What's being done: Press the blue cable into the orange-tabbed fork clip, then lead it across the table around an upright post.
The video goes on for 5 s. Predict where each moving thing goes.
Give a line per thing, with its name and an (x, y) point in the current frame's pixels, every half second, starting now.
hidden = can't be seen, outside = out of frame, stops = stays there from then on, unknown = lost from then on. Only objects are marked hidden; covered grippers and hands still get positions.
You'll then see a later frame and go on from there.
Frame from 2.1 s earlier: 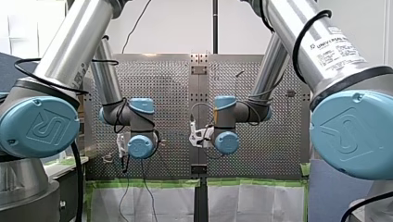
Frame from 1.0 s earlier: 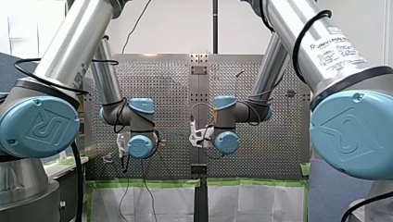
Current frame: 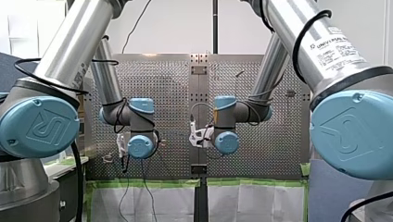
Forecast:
blue cable: (144, 177) (144, 177) (144, 177) (144, 177) (143, 176) (142, 174) (141, 173) (140, 174) (140, 176) (138, 179) (136, 183)
robot's left gripper: (154, 135) (154, 135) (154, 135) (154, 135) (155, 135) (152, 132) (151, 126) (150, 131) (147, 136) (139, 144) (132, 153)
robot's right gripper: (211, 131) (211, 131) (211, 131) (211, 131) (211, 132) (211, 137) (212, 151) (211, 135) (204, 133) (202, 143) (200, 153)

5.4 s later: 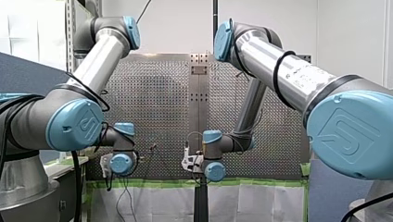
robot's left gripper: (135, 155) (135, 166) (135, 165) (136, 154) (135, 153) (135, 152) (135, 151) (136, 153) (139, 151) (138, 154) (138, 157)
robot's right gripper: (200, 157) (204, 155) (204, 154) (203, 152) (203, 153) (204, 157) (204, 160) (203, 160) (205, 158) (207, 156) (210, 153)

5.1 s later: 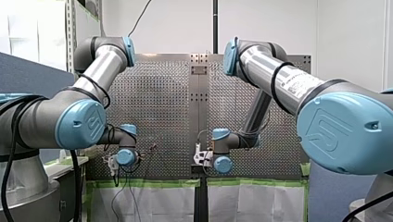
blue cable: (136, 183) (137, 182) (138, 181) (139, 181) (141, 181) (144, 180) (147, 180) stops
robot's left gripper: (137, 158) (136, 154) (136, 148) (137, 147) (136, 151) (133, 159) (139, 156) (140, 151) (144, 150) (146, 150) (147, 150)
robot's right gripper: (211, 153) (216, 151) (217, 149) stops

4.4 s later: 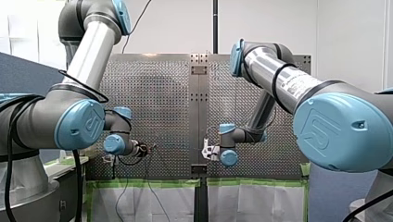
robot's left gripper: (146, 150) (146, 150) (152, 150) (163, 144) (173, 140) (168, 142) (165, 150) (167, 149) (166, 159) (166, 158) (167, 148)

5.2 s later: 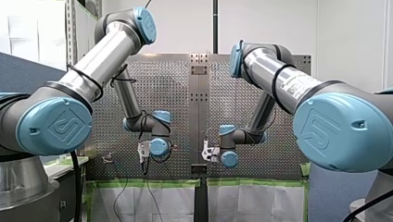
blue cable: (147, 179) (147, 179) (147, 179) (147, 179) (146, 179) (146, 179) (147, 173) (148, 168) (149, 162) (150, 157) (152, 151)
robot's left gripper: (167, 146) (166, 145) (167, 147) (167, 146) (166, 145) (167, 146) (169, 140) (172, 125) (174, 106) (173, 93) (176, 88)
robot's right gripper: (219, 150) (219, 151) (219, 151) (220, 151) (220, 151) (220, 151) (221, 144) (219, 126) (218, 103) (217, 93) (218, 78)

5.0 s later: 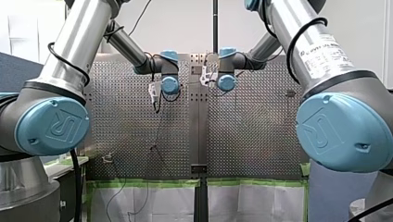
blue cable: (152, 151) (154, 147) (155, 142) (157, 139) (164, 139) (168, 140) (173, 140) (175, 141) (176, 143) (176, 145) (176, 147)
robot's left gripper: (176, 88) (180, 80) (185, 70) (191, 58) (195, 57) (201, 58) (205, 57) (211, 63) (214, 69) (215, 73) (215, 82)
robot's right gripper: (218, 78) (221, 66) (226, 58) (235, 52) (245, 51) (255, 51) (262, 52) (267, 53) (273, 58) (275, 71) (272, 83)

